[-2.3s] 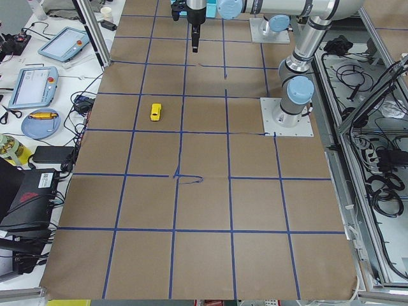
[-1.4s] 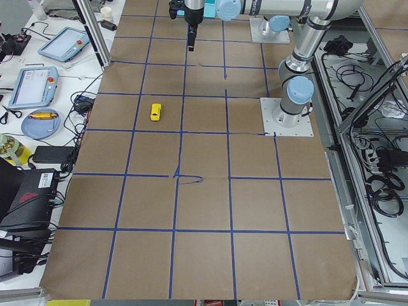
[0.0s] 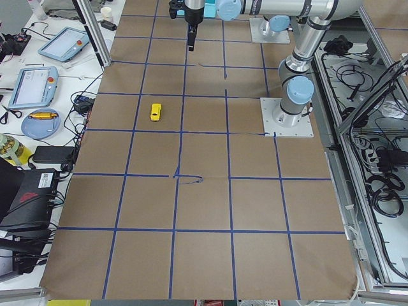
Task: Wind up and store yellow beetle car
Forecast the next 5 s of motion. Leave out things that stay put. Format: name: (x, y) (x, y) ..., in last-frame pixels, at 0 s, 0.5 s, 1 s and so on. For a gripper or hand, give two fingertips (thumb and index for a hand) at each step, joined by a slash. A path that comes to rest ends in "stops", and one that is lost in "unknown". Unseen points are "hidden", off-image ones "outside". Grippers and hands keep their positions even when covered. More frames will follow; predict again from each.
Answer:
robot's left gripper: (191, 51)/(193, 39) (191, 51)/(193, 38) (188, 53)/(193, 41) (174, 70)/(187, 62) (162, 90)/(179, 87) (147, 99)/(163, 101) (146, 106)/(162, 108) (149, 111)/(165, 112) (147, 109)/(163, 110) stops

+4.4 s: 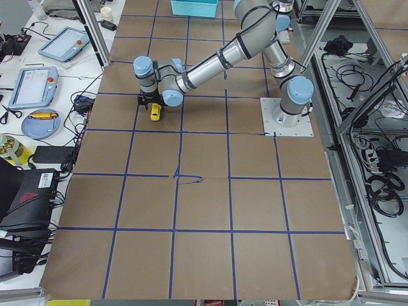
yellow beetle toy car: (156, 112) (155, 112) (155, 112) (155, 112) (154, 113) (154, 115) (154, 118) (154, 122) (154, 124) stops
robot's left gripper: (148, 109)/(163, 109) (150, 110)/(161, 110) (150, 110)/(161, 110) (152, 111)/(159, 111) (152, 111)/(159, 111) (152, 114)/(159, 114) (151, 115)/(158, 116) (151, 120)/(158, 121) (151, 124)/(159, 124) stops

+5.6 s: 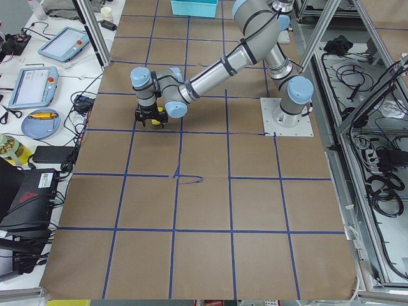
yellow beetle toy car: (157, 116) (161, 92) (165, 69) (167, 53) (168, 46) stops
robot's left gripper: (146, 126)/(163, 127) (146, 126)/(163, 126) (147, 118)/(164, 117) (156, 93)/(172, 87) (184, 65)/(193, 54) (195, 52)/(198, 40) (196, 46)/(198, 34) stops
robot's right gripper: outside outside outside outside outside outside (184, 9)/(183, 2) (175, 23)/(167, 15) (174, 36)/(161, 31) (176, 42)/(162, 39) (177, 46)/(164, 45)

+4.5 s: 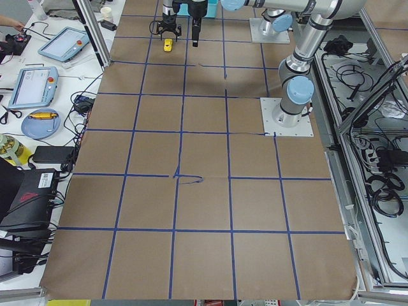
yellow beetle toy car: (168, 45) (169, 43) (169, 42) (169, 28) (167, 3) hidden hidden hidden hidden hidden hidden
human hand: (20, 31)/(24, 30) (20, 31)/(24, 30) (20, 31)/(24, 31) (19, 33)/(23, 32) (17, 36)/(21, 35) stops
robot's right gripper: (176, 42)/(162, 40) (177, 46)/(164, 45) (174, 48)/(168, 47) (172, 35)/(165, 34) (171, 2)/outside outside outside outside (199, 2)/(193, 2) (200, 4)/(193, 4) outside

